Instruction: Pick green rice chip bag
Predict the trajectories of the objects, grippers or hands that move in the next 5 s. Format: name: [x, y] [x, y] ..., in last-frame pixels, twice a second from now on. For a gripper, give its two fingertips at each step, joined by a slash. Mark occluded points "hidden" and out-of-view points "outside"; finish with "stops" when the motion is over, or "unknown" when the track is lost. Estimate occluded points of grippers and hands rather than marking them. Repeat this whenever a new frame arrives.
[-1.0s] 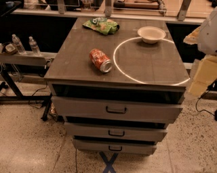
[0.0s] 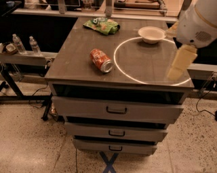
green rice chip bag: [102, 26] [102, 26] [102, 26] [102, 26] [102, 26] [102, 26] [102, 26] [102, 26] [102, 26] [100, 25] [97, 24]
robot gripper: [170, 80]/[163, 35] [155, 70]/[152, 32] [140, 60]/[141, 28] [125, 51]/[130, 25] [112, 45]/[119, 24] [103, 38]/[110, 22] [94, 30]/[101, 20] [93, 32]/[100, 21] [95, 34]/[101, 23] [98, 33]/[102, 24] [101, 32]/[102, 26]

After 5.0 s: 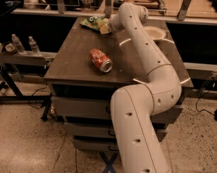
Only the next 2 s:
green rice chip bag: [97, 24] [93, 20] [91, 18] [100, 19] [110, 20]
robot gripper: [101, 32]/[102, 26] [99, 24]/[100, 21] [97, 16]/[98, 14] [104, 12]/[105, 10] [112, 8]/[113, 6]

